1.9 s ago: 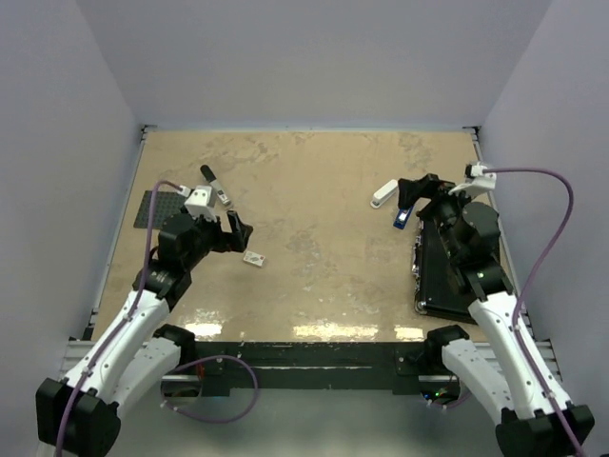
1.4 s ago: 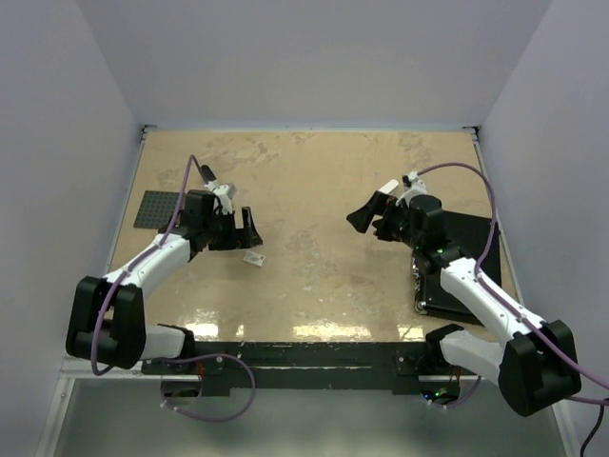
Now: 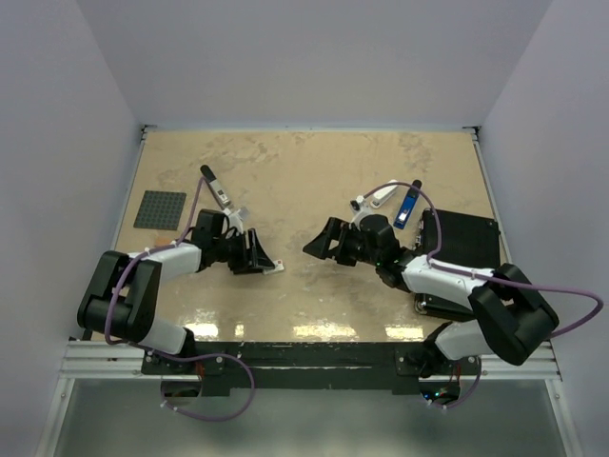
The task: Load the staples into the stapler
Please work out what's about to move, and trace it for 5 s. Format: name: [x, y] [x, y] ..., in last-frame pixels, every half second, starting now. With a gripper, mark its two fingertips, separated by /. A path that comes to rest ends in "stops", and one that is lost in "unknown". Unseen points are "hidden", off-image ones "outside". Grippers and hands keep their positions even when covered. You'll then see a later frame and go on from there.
robot's right gripper: [304, 249]/[324, 253] [292, 259]/[305, 260] [281, 262]/[289, 262] [281, 264]/[287, 264] [280, 264]/[284, 264] [282, 263]/[282, 263] [289, 265]/[290, 265] [287, 261]/[297, 261] [286, 264]/[295, 264] [285, 266]/[292, 265] [288, 266]/[288, 266]

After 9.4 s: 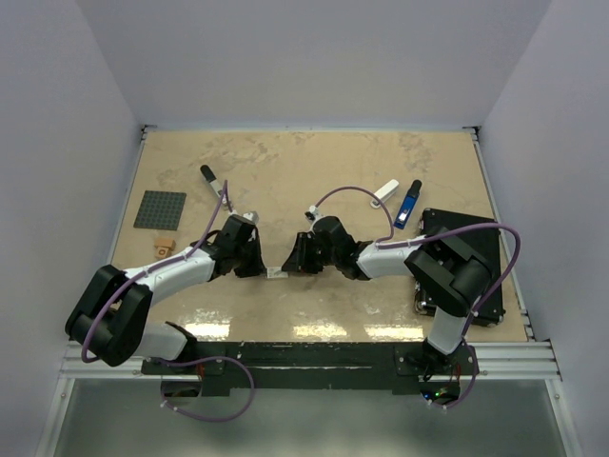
white staple box sleeve: [277, 272] [277, 272] [277, 272] [278, 273] [283, 273] [286, 273] [289, 272] stops
robot's left gripper: [266, 272]/[266, 272] [266, 270]/[266, 270] [265, 270]/[265, 270] [265, 270]/[265, 270] [262, 272]/[262, 272] [259, 271]/[259, 271] [259, 271]/[259, 271] [257, 270]/[261, 269] [239, 253]/[264, 249] [206, 205]/[235, 194] [202, 179]/[228, 169]
robot's right gripper: [282, 268]/[287, 269] [282, 269]/[287, 269] [285, 271]/[285, 271] [288, 271]/[288, 271] [293, 271]/[293, 271] [296, 271]/[296, 271] [299, 271]/[299, 271] [301, 271]/[303, 271] [299, 259]/[317, 258] [310, 240]/[340, 234] [325, 245]/[356, 238]

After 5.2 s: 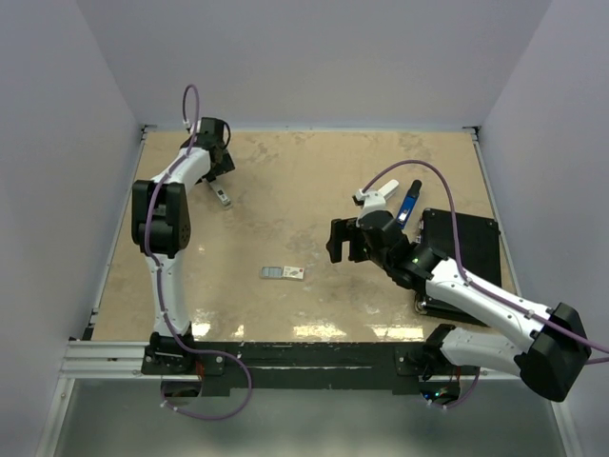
grey and black stapler: [216, 187] [219, 192] [240, 199] [274, 202] [285, 206] [293, 211] [296, 209] [311, 200] [304, 193] [314, 186] [315, 193]
robot's left gripper: [201, 180]/[223, 171] [209, 177]/[217, 175] [247, 184]/[255, 185] [278, 185]/[284, 191] [295, 191]/[300, 199] [300, 195]/[304, 203] [299, 194]/[303, 203] [275, 188]/[282, 197] [246, 201]/[256, 204] [232, 199]/[260, 205] [286, 171]/[305, 203]
robot's right gripper: [328, 245]/[360, 238] [330, 247]/[361, 240] [310, 243]/[339, 234] [304, 219]/[326, 216] [302, 209]/[317, 208] [310, 202]/[316, 202] [311, 200]/[312, 200] [341, 188]/[342, 188] [357, 180]/[357, 181] [365, 174]/[365, 175] [363, 180]/[363, 180]

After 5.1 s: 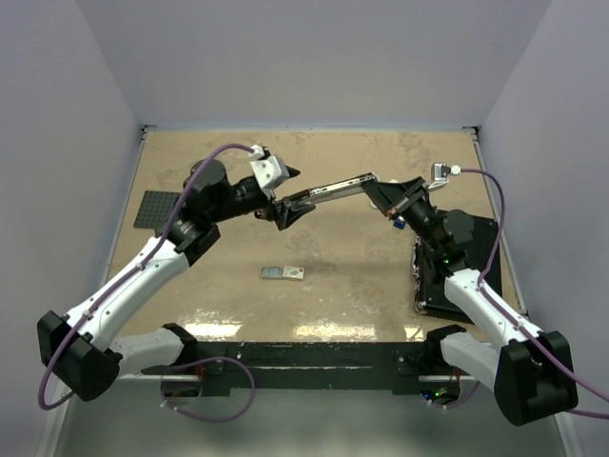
grey and black stapler: [315, 195] [316, 200] [317, 203] [313, 220] [318, 237] [323, 252] [321, 254] [317, 259] [307, 269] [304, 272] [308, 264]
robot's left gripper: [300, 174]/[314, 206] [321, 190]/[325, 205] [325, 196]/[327, 206] [316, 216]/[317, 223] [322, 241]/[321, 248] [329, 242]/[325, 259] [295, 194]/[312, 224] [244, 224]/[274, 232] [243, 246]/[273, 251] [237, 245]/[268, 247] [226, 242]/[257, 242]
robot's right gripper: [363, 182]/[363, 182] [362, 186]/[362, 186] [361, 190]/[362, 191] [372, 205]/[386, 210] [382, 216]/[405, 222] [372, 225]/[394, 231] [353, 237]/[371, 239] [331, 268]/[343, 268] [306, 286]/[318, 286] [293, 250]/[310, 246] [293, 257]/[303, 254]

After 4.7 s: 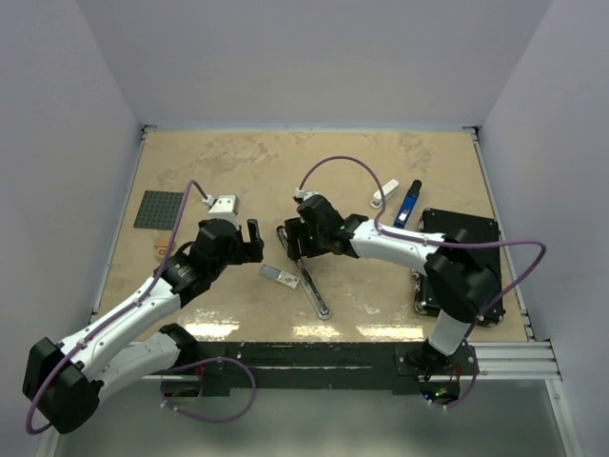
grey and black stapler: [304, 272] [310, 259] [318, 247] [324, 240] stops
robot's left gripper: [231, 243]/[262, 243] [227, 244]/[258, 243] [243, 257]/[273, 261] [258, 257]/[284, 263] [271, 258]/[277, 260] [268, 265]/[272, 267] [264, 266]/[269, 268] stops
robot's right gripper: [289, 254]/[309, 249] [299, 251]/[305, 250] [321, 224]/[327, 225] [315, 211]/[346, 216] [349, 197]/[383, 203] [358, 200]/[393, 205] stops

